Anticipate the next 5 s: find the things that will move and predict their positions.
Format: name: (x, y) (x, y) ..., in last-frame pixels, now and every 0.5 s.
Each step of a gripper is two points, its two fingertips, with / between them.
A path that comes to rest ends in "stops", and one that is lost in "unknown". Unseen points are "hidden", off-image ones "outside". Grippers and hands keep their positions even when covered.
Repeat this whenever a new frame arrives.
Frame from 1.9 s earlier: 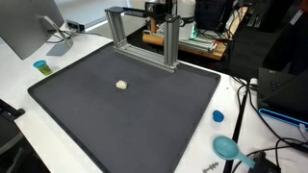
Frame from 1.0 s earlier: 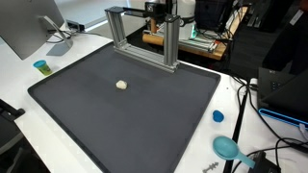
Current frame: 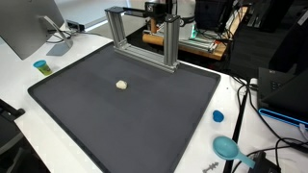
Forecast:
gripper: outside outside/(158, 1) (142, 3)/(159, 6) (144, 5)/(160, 9) (147, 7)/(161, 10) (147, 7)/(158, 9) (147, 7)/(161, 8) (148, 8)/(160, 9) (146, 5)/(163, 6) (148, 1)/(165, 5) outside/(162, 3)

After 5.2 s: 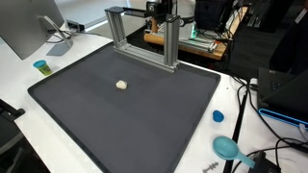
gripper: outside/(162, 3) outside/(162, 3) (144, 2)/(160, 4) (144, 2)/(160, 5) (147, 4)/(160, 6) (148, 5)/(158, 6) (149, 4)/(159, 5) (150, 4)/(162, 6) (151, 4)/(161, 6) (149, 1)/(167, 3) (148, 1)/(165, 2)

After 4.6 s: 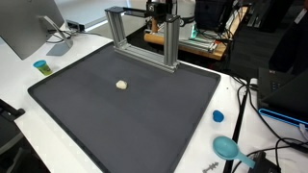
gripper: (150, 1)/(167, 3) (147, 0)/(164, 2) (147, 3)/(163, 6) (147, 6)/(158, 9) (147, 7)/(157, 9) (146, 5)/(160, 8) (148, 6)/(158, 8) (146, 5)/(159, 8) (148, 6)/(157, 7) (145, 3)/(161, 6) (147, 4)/(160, 5)

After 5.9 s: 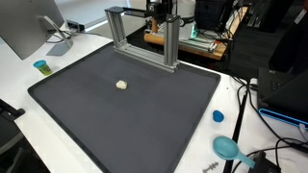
wooden roller with black grip block: (155, 26) (155, 26) (155, 26) (155, 26) (155, 26) (155, 26) (155, 26) (154, 26) (143, 29) (137, 40) (126, 48)
gripper: (148, 1)/(162, 2) (150, 1)/(164, 2) (149, 1)/(164, 2) (147, 3)/(162, 4) (146, 3)/(159, 5) (147, 4)/(158, 6) (149, 5)/(157, 6) (149, 5)/(157, 6) (141, 3)/(149, 4) (132, 16)/(141, 20) (123, 22)/(129, 25)

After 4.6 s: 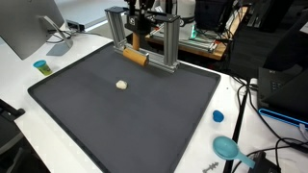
wooden roller with black grip block: (136, 42) (123, 50) (118, 62) (125, 66) (123, 69) (121, 70) (120, 70) (117, 68) (115, 68) (114, 73) (110, 74)
white dough lump: (122, 85) (122, 85) (122, 85) (122, 85) (122, 85) (120, 85) (117, 85) (116, 85) stops
gripper: (132, 17)/(140, 21) (118, 24)/(124, 28) (112, 42)/(117, 46) (119, 47)/(123, 51) (117, 50)/(121, 54) (116, 50)/(119, 54) (116, 50)/(118, 55) (111, 46)/(113, 50) (110, 47)/(112, 52) (109, 53)/(111, 58) (104, 55)/(105, 60)

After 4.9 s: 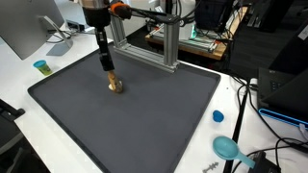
wooden roller with black grip block: (111, 74) (108, 75) (104, 76) (96, 77) (90, 75) (91, 64) (107, 70) (112, 74) (115, 73) (123, 71) (129, 69)
gripper: (104, 54)/(106, 60) (101, 56)/(101, 61) (96, 56)/(94, 62) (90, 58)/(87, 64) (84, 57)/(81, 63) (85, 44)/(82, 48) (101, 50)/(100, 55) (106, 55)/(106, 61) (111, 54)/(113, 60) (118, 53)/(120, 58) (110, 50)/(114, 54)

